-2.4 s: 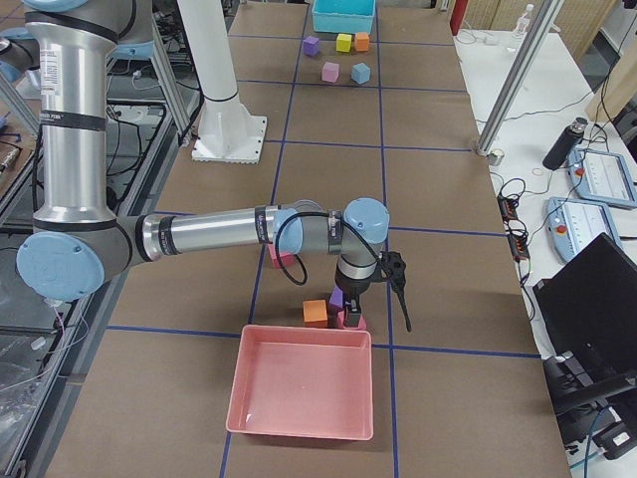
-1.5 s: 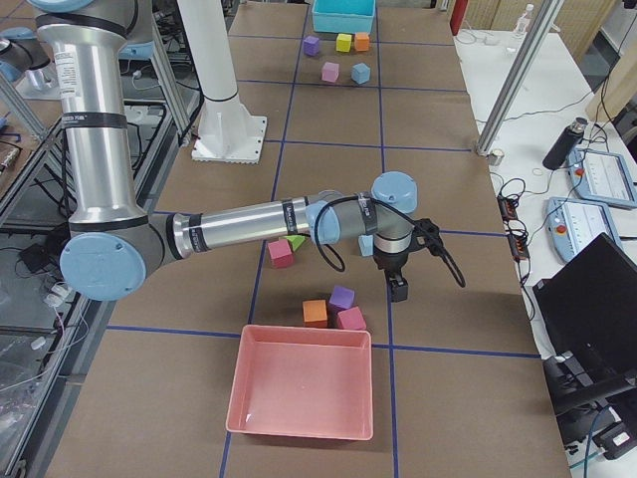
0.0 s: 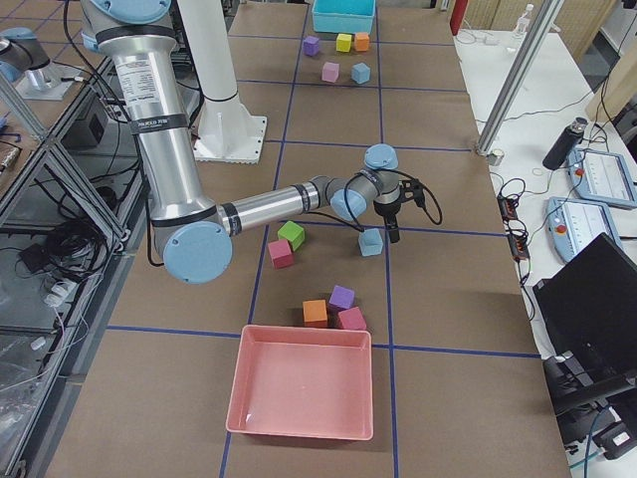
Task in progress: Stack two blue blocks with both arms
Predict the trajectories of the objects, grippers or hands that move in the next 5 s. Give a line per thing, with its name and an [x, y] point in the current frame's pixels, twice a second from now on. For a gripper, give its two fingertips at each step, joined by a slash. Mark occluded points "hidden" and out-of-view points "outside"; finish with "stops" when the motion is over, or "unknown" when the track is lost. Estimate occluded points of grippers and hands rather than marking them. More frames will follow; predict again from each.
light blue block: [370, 242] [370, 242] [371, 236] [369, 218] [363, 167] [355, 134] [346, 131] [344, 134] [345, 138] stops
robot's right gripper: [387, 220]/[394, 242] [372, 228]/[379, 249] [364, 238]/[371, 256] [369, 212]/[374, 224] [367, 157]/[370, 167] [346, 124]/[345, 133] [339, 126]/[338, 134] [342, 130]/[342, 138] [343, 134]/[342, 144] [356, 118]/[355, 132] [389, 108]/[391, 123]

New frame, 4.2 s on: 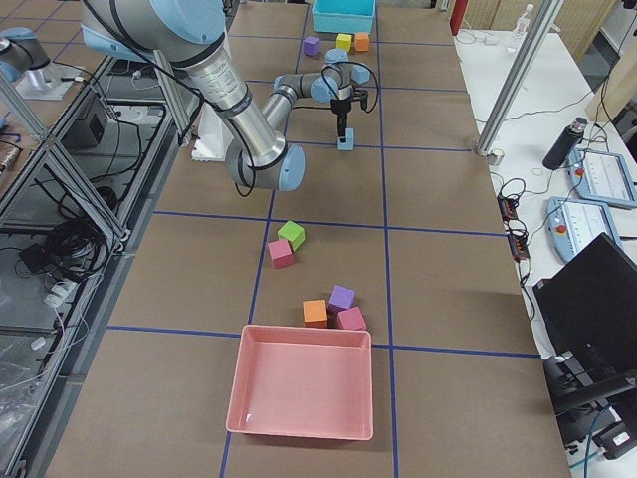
robot's left gripper: outside outside outside outside outside [372, 11]/[376, 15] [364, 34]/[369, 41] [360, 56]/[366, 65] [358, 63]/[365, 72] [356, 68]/[363, 77] [355, 75]/[361, 85]
robot's right gripper: [345, 130]/[344, 142] [368, 111]/[369, 125] [401, 116]/[406, 133] [419, 161]/[430, 182] [407, 234]/[422, 261] [381, 276]/[396, 306] [366, 294]/[378, 325] [361, 304]/[373, 335] stops

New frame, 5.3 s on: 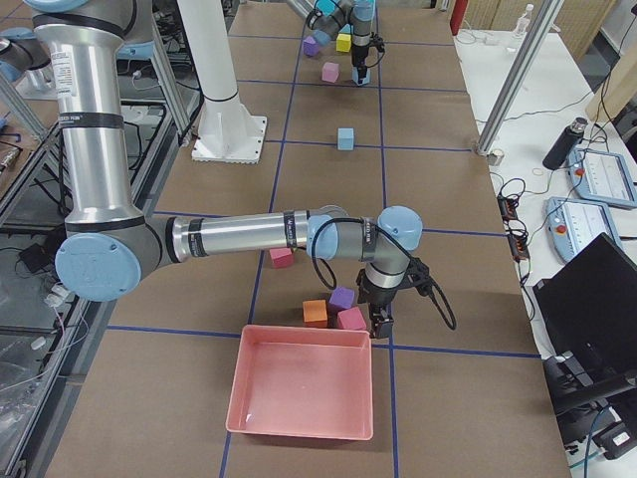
light blue block: [361, 75] [371, 78] [370, 90] [362, 105] [357, 115] [353, 119] [349, 122] [346, 123] stops
robot's left gripper: [356, 79]/[359, 85] [365, 81]/[369, 87] [367, 90]/[370, 97] [358, 108]/[359, 116] [354, 118]/[354, 126] [349, 121]/[348, 130] [348, 122]/[347, 130] [345, 123]/[344, 132] stops
robot's right gripper: [362, 304]/[374, 336] [360, 306]/[371, 338] [354, 310]/[364, 343] [347, 319]/[355, 353] [342, 323]/[349, 357] stops

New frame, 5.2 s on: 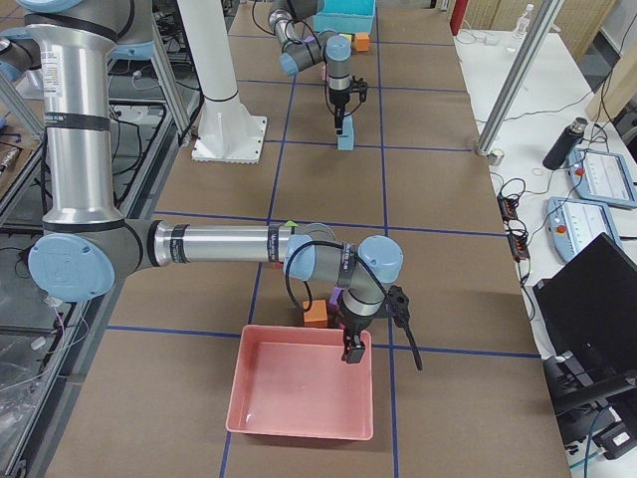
robot's left gripper: [342, 125]/[341, 134] [343, 121]/[341, 134] [346, 110]/[344, 123] [356, 76]/[353, 88] [376, 39]/[371, 49] [373, 4]/[369, 14] outside/[355, 6] stops

